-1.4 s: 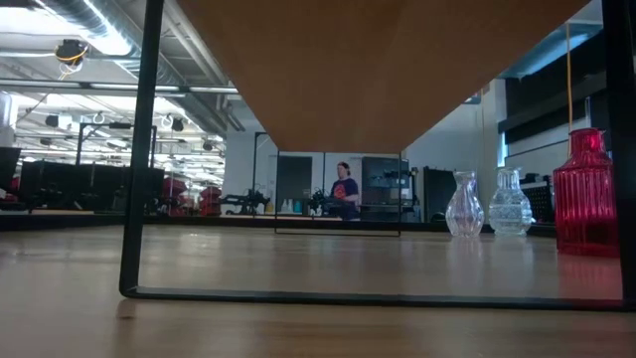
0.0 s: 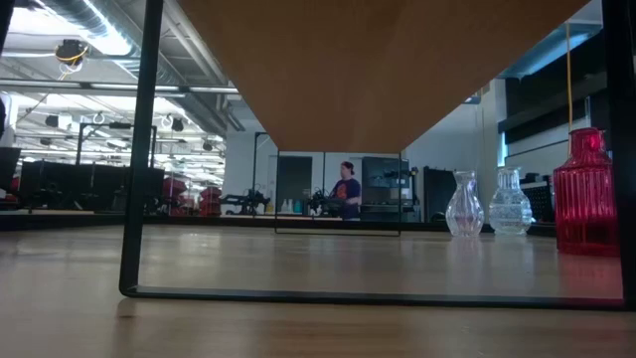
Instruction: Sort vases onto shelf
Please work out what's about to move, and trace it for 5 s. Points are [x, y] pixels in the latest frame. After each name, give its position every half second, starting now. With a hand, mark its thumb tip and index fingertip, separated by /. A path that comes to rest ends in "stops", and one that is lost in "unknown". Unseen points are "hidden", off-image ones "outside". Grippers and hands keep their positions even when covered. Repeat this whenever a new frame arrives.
hand on the left: [331, 197]/[329, 198] outside outside outside [311, 185]/[309, 186] [307, 191]/[305, 192] [298, 195]/[296, 196] [289, 197]/[285, 198] [291, 198]/[287, 199] [305, 197]/[301, 198] [336, 195]/[334, 198]
hand on the right: [348, 200]/[345, 202] outside outside outside [326, 191]/[323, 192] outside outside outside [335, 175]/[334, 172] [346, 180]/[345, 179] [370, 193]/[372, 196]

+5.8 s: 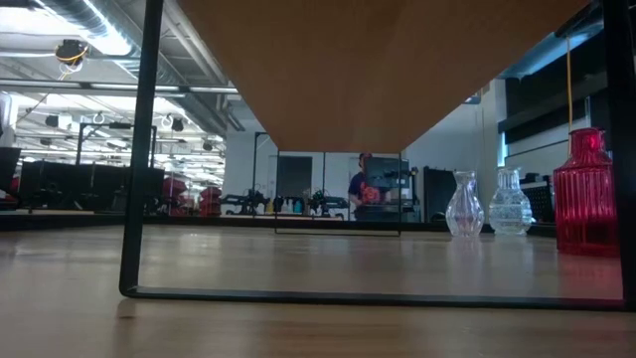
hand on the left: [360, 203]/[362, 205] [358, 205]/[360, 207] [357, 207]/[359, 209] [357, 207]/[359, 209] [357, 207]/[359, 209] [357, 207]/[359, 209] [353, 211]/[353, 214] [337, 207]/[335, 209] [322, 201]/[320, 203] [314, 199]/[312, 201] [307, 197]/[305, 200]
hand on the right: [387, 196]/[388, 199] [391, 199]/[390, 202] [391, 208]/[389, 211] [391, 209]/[389, 211] [391, 209]/[389, 211] [391, 208]/[389, 211] [385, 201]/[383, 204] [371, 199]/[369, 202] [350, 197]/[348, 200] [336, 195]/[333, 197] [326, 194]/[323, 195]

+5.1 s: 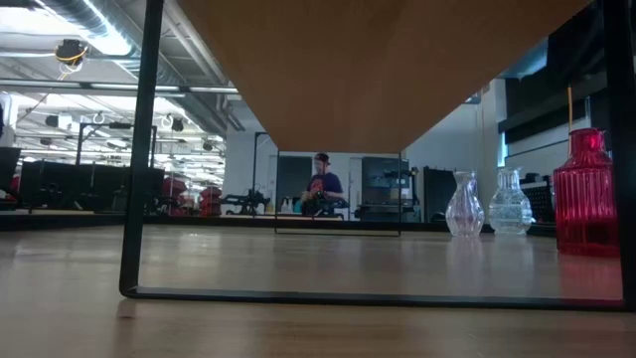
hand on the left: [305, 197]/[303, 200] [293, 192]/[295, 193] [286, 192]/[289, 193] [282, 194]/[282, 197] [279, 206]/[279, 209] [293, 201]/[295, 203] [293, 195]/[295, 197] [286, 201]/[287, 203] [270, 209]/[268, 212] stops
hand on the right: [324, 194]/[321, 195] [305, 192]/[302, 193] [298, 192]/[295, 193] [302, 196]/[299, 198] [301, 203]/[300, 206] [307, 202]/[306, 205] [308, 197]/[306, 200] [304, 199]/[302, 202] [294, 197]/[291, 199] [288, 203]/[285, 205] [303, 207]/[302, 210]

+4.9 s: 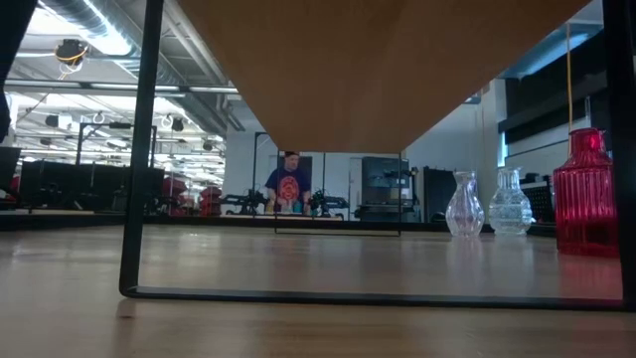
hand on the left: [270, 208]/[268, 211] [269, 205]/[266, 208] [268, 204]/[266, 206] [268, 205]/[266, 207] [268, 205]/[266, 208] [267, 206]/[265, 209] [266, 206]/[264, 209] [271, 203]/[271, 206] [280, 204]/[283, 207] [278, 208]/[278, 211] [274, 210]/[273, 213]
hand on the right: [306, 208]/[306, 211] [289, 203]/[287, 205] [280, 200]/[277, 202] [281, 200]/[278, 203] [281, 201]/[278, 204] [279, 203]/[276, 206] [284, 199]/[281, 201] [286, 201]/[283, 204] [297, 192]/[294, 194] [309, 200]/[308, 203] [311, 203]/[311, 207]

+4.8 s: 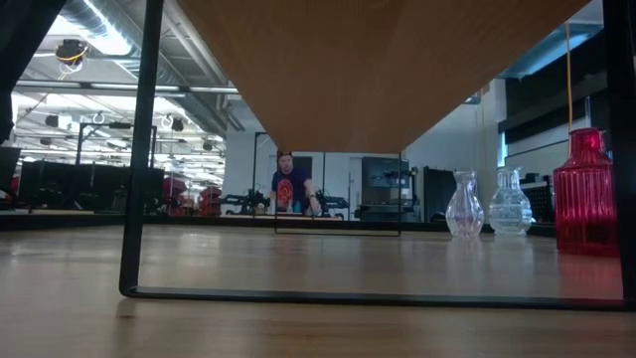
hand on the left: [274, 210]/[273, 213] [274, 210]/[273, 213] [274, 210]/[273, 213] [274, 210]/[273, 213] [274, 210]/[273, 213] [296, 196]/[298, 198] [296, 196]/[297, 199] [289, 200]/[289, 204] [285, 202]/[285, 206] [292, 201]/[293, 204] [285, 204]/[286, 207]
hand on the right: [315, 209]/[317, 213] [298, 186]/[295, 188] [300, 192]/[299, 194] [309, 206]/[311, 210] [305, 187]/[305, 190] [304, 193]/[303, 196] [305, 199]/[303, 202] [305, 201]/[304, 205] [304, 201]/[303, 204] [299, 201]/[296, 203] [293, 203]/[290, 205]

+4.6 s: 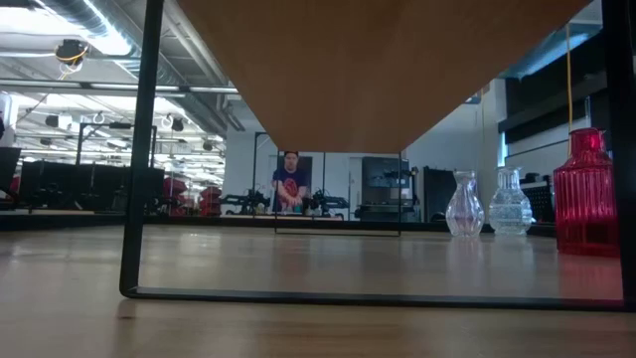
hand on the left: [293, 201]/[295, 204] [283, 205]/[284, 208] [274, 207]/[275, 210] [275, 203]/[276, 206] [274, 199]/[274, 202] [273, 198]/[273, 201] [271, 188]/[271, 187] [272, 177]/[272, 172] [277, 183]/[280, 181] [280, 192]/[283, 193] [280, 198]/[283, 200]
hand on the right: [297, 201]/[294, 203] [292, 204]/[289, 206] [291, 204]/[288, 206] [300, 195]/[298, 198] [300, 198]/[298, 201] [299, 199]/[297, 201] [300, 195]/[298, 196] [303, 190]/[300, 191] [303, 193]/[300, 194] [302, 199]/[299, 201] [301, 202]/[298, 204]

